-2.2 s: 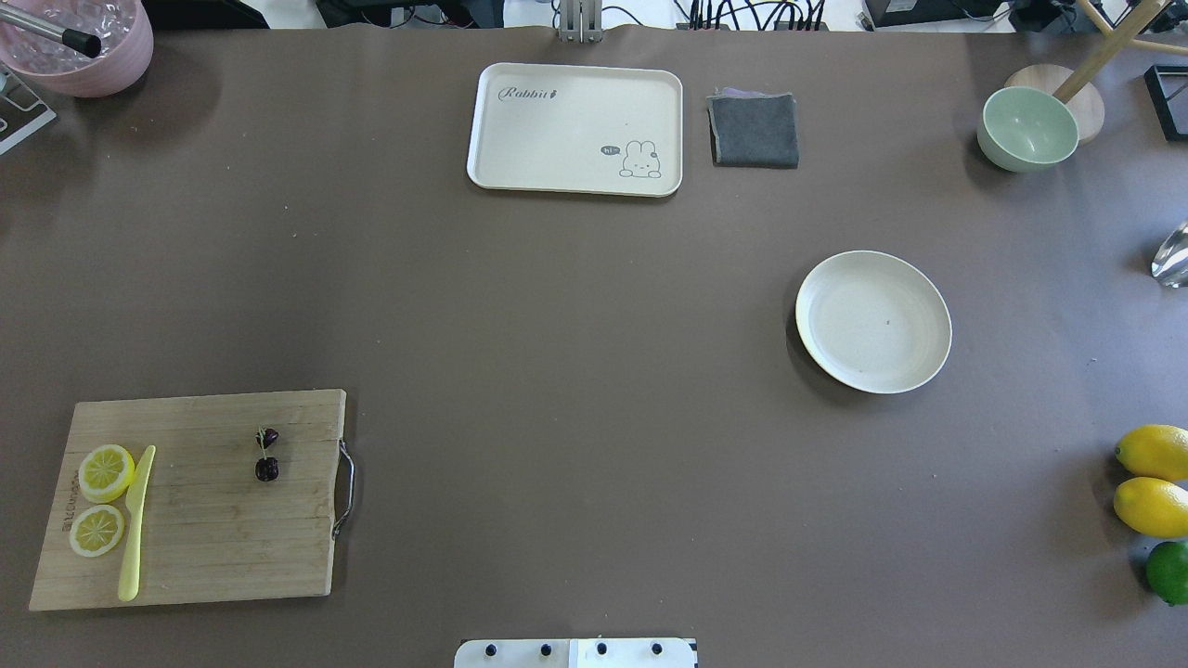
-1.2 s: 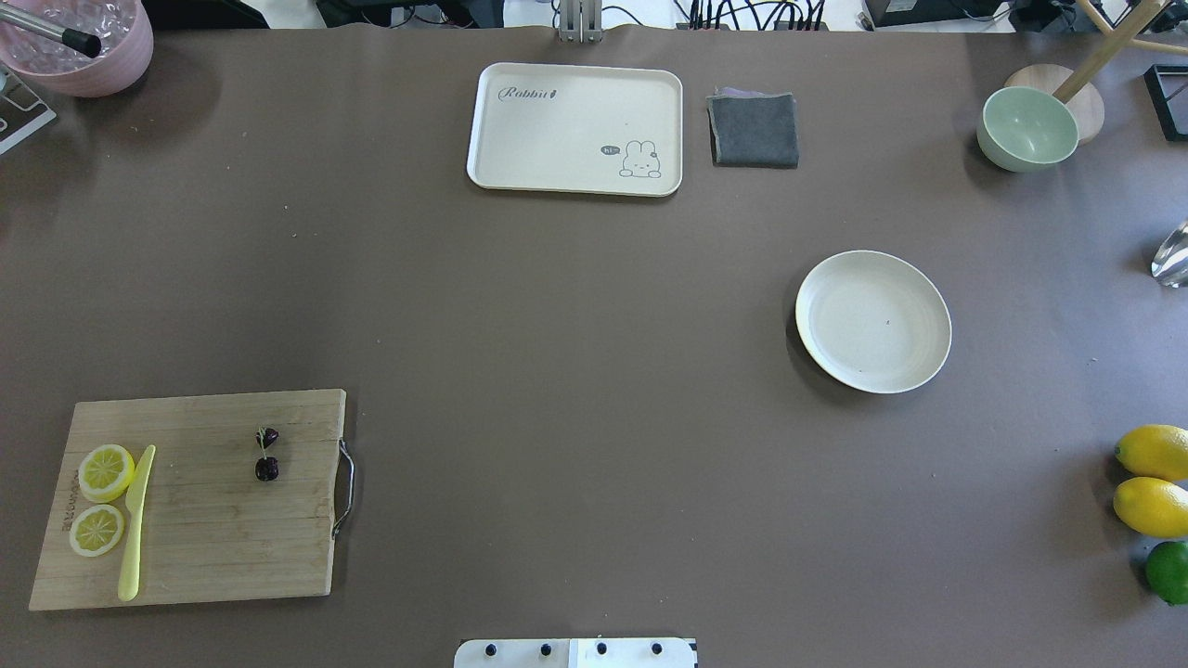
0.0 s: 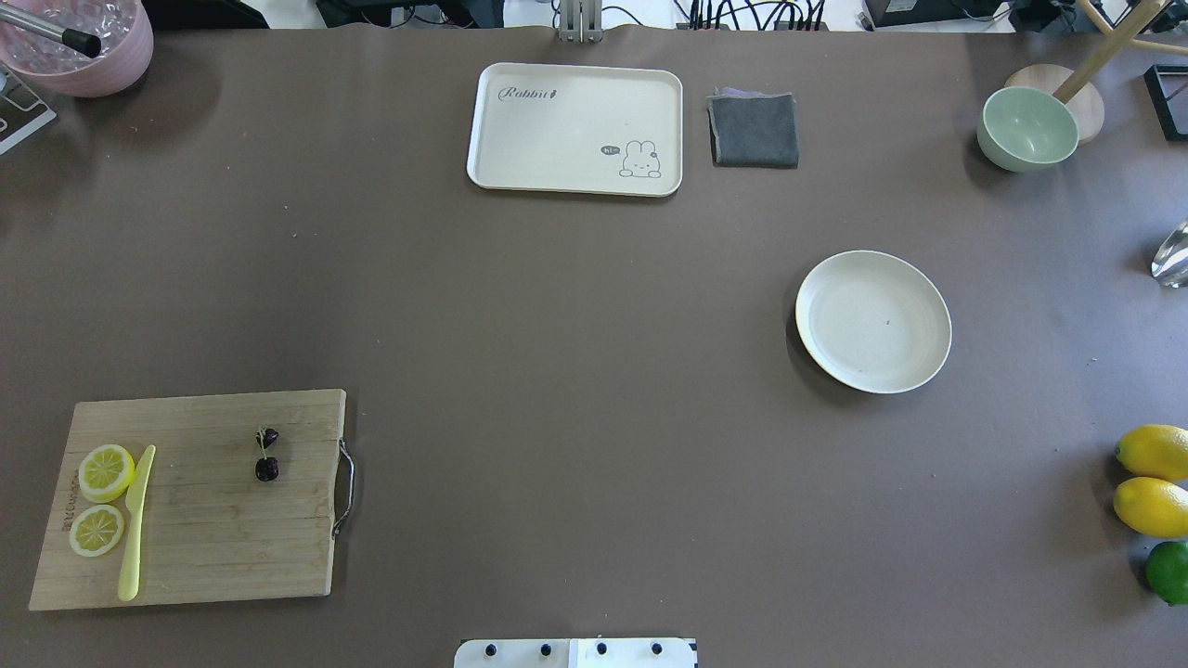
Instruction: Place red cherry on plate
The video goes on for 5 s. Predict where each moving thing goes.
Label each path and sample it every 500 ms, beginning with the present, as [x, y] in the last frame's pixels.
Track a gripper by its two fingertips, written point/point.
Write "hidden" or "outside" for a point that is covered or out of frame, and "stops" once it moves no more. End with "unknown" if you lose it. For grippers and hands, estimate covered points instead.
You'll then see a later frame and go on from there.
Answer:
round cream plate: [874, 321] [874, 321] [874, 321] [874, 321] [874, 321] [874, 321] [874, 321] [874, 321] [874, 321] [855, 321] [789, 325]
robot's right gripper: outside outside outside outside outside [1147, 221]/outside [984, 282]/[1044, 272] [923, 324]/[979, 313] [917, 328]/[963, 320] [918, 315]/[922, 315] [895, 293]/[898, 293]

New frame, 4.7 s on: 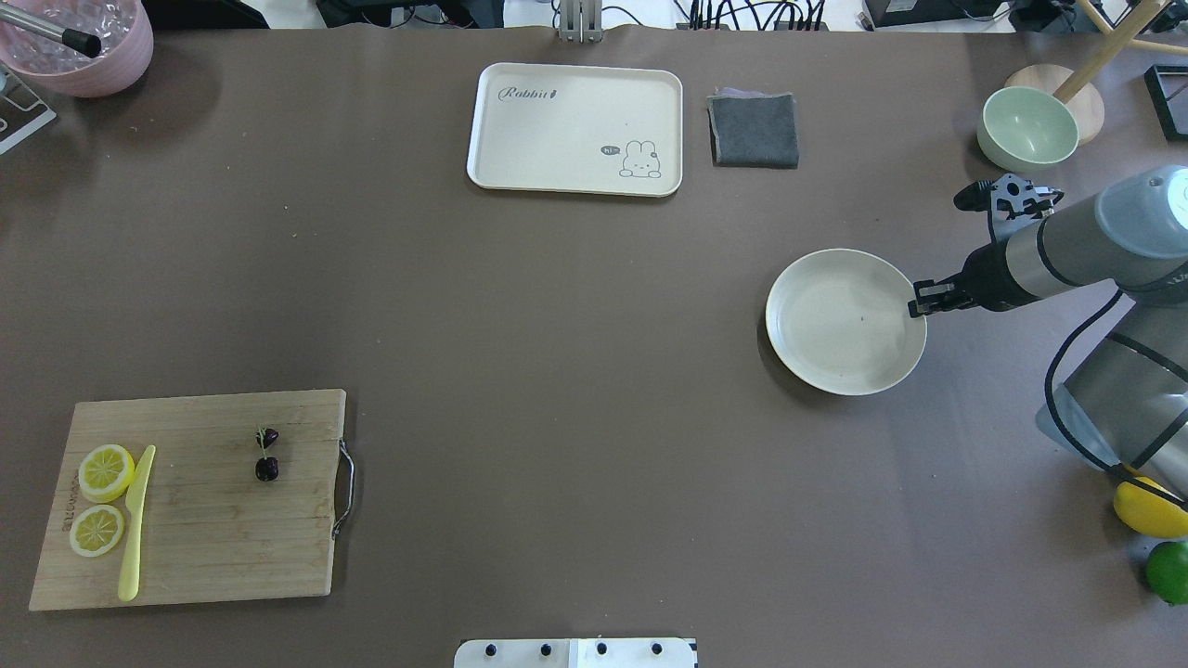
round cream plate: [846, 321] [759, 327] [672, 333] [585, 339] [575, 346] stops
robot's left gripper: outside outside outside outside outside/[0, 167] [52, 219]/[127, 206] [165, 297]/[240, 280] [207, 379]/[287, 367] [234, 422]/[306, 414] [236, 430]/[298, 424] [243, 434]/[281, 431]
robot's right gripper: [912, 309]/[916, 309] [863, 283]/[866, 284] [713, 299]/[716, 300] [657, 336]/[660, 336] [648, 343]/[651, 343] [633, 339]/[664, 342] [648, 296]/[708, 305] [717, 232]/[778, 241] [737, 214]/[798, 224] stops

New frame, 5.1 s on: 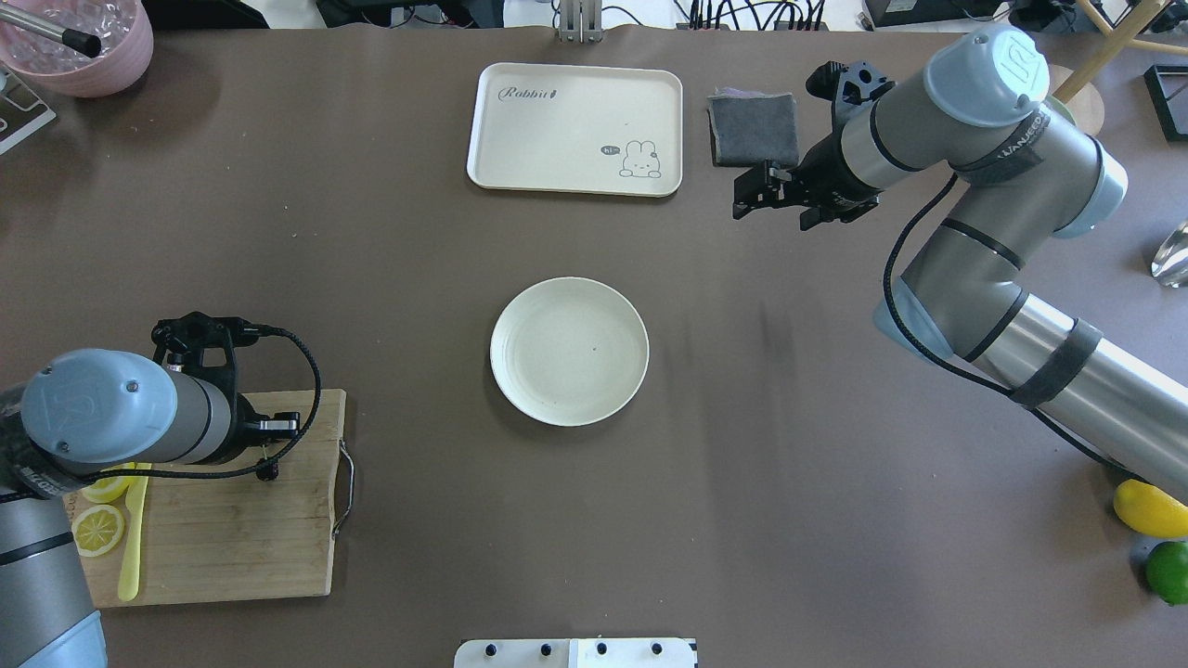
dark red cherry pair: [267, 455] [272, 451] [288, 427] [378, 391] [483, 370] [542, 364] [564, 367] hidden hidden [566, 375] [566, 375]
robot's left gripper: [250, 434]/[276, 433] [262, 435]/[265, 435] [265, 410]/[267, 409] [363, 372]/[365, 372] [473, 351]/[475, 350] [533, 349]/[535, 348] [554, 357]/[557, 356] [536, 363]/[586, 352] [424, 287]/[497, 283] [189, 153]/[269, 172] outside/[24, 153]
robot's right gripper: [738, 213]/[799, 223] [738, 212]/[800, 222] [739, 212]/[800, 222] [745, 211]/[806, 222] [751, 214]/[813, 224] [754, 216]/[816, 226] [753, 216]/[815, 227] [754, 219]/[816, 229] [810, 204]/[874, 214] [990, 180]/[1060, 172] outside

